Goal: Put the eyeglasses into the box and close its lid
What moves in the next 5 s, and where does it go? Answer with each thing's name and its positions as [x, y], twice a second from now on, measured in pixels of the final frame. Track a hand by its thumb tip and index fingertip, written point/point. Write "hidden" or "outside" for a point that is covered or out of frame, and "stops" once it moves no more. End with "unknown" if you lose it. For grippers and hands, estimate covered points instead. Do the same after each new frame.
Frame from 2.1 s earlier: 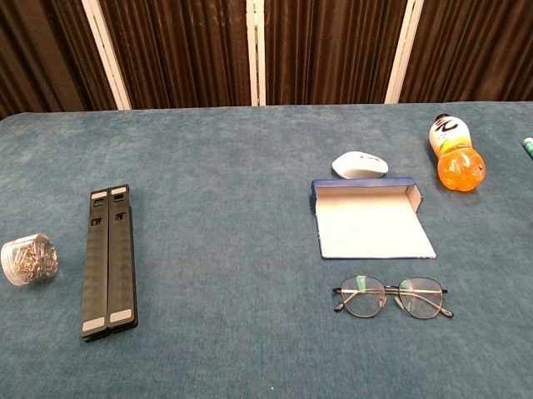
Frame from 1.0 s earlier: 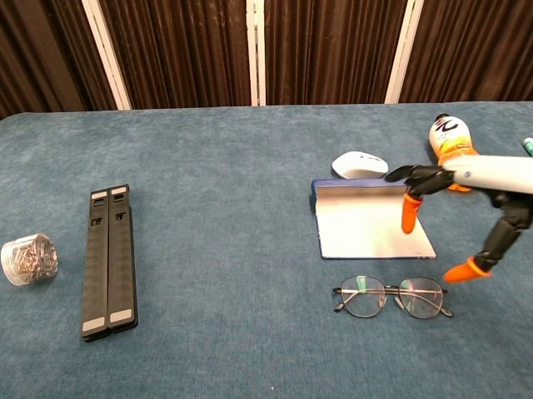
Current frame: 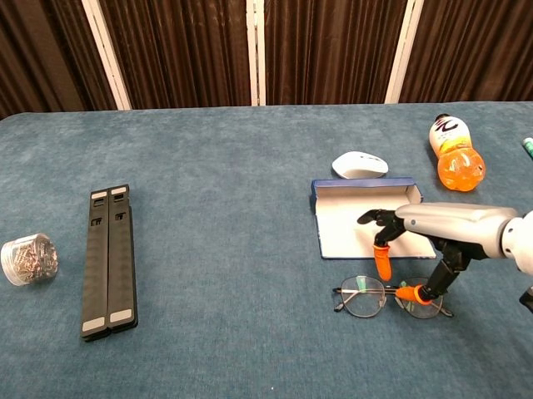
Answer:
thin-framed eyeglasses: [392, 298] [392, 297] [394, 296] [378, 250] [373, 214] [366, 206] [365, 204] [364, 202] [363, 199] stops
right robot hand: [397, 293]/[386, 278] [394, 294]/[386, 283] [390, 289]/[389, 285] [376, 244]/[375, 240] [370, 209]/[370, 205] [365, 202]/[362, 194] [364, 201]/[347, 166] [362, 201]/[336, 139] [366, 203]/[342, 142] [363, 201]/[338, 138] [393, 228]/[356, 159]

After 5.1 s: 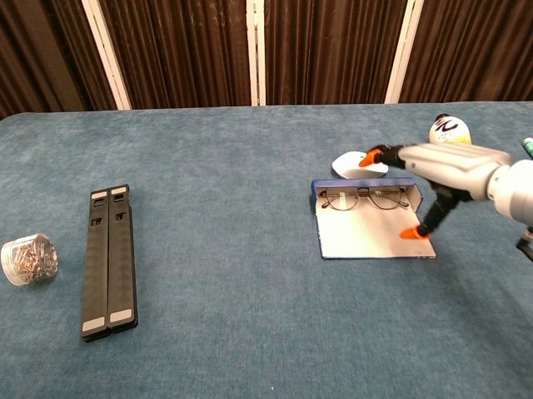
thin-framed eyeglasses: [364, 198] [364, 198] [364, 198] [364, 198] [363, 198] [362, 196] [361, 193] [359, 190] [359, 215] [364, 234] hidden
blue glasses box with lid: [371, 219] [371, 219] [371, 219] [371, 219] [371, 219] [370, 216] [368, 207] [366, 197] [366, 217] [373, 232] [368, 239]
right robot hand: [401, 234]/[361, 165] [391, 258]/[349, 193] [387, 261]/[348, 201] [384, 263]/[348, 209] [382, 261]/[354, 223] [381, 258]/[357, 226] [377, 243]/[358, 222] [373, 225]/[359, 216] [382, 228]/[372, 219] [394, 230]/[382, 219] [385, 231]/[370, 218]

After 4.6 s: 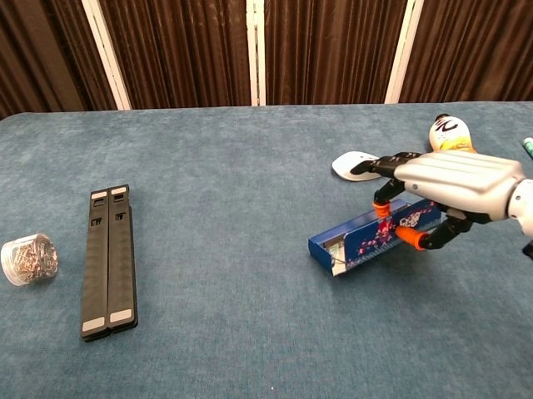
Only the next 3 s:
blue glasses box with lid: [375, 234] [366, 240] [363, 242] [362, 243] [362, 243] [363, 244] [367, 246]
right robot hand: [396, 230]/[383, 219] [382, 231]/[367, 218] [369, 237]/[338, 199] [368, 246]/[314, 173] [382, 264]/[316, 189] [383, 272]/[330, 222] [378, 270]/[333, 233]

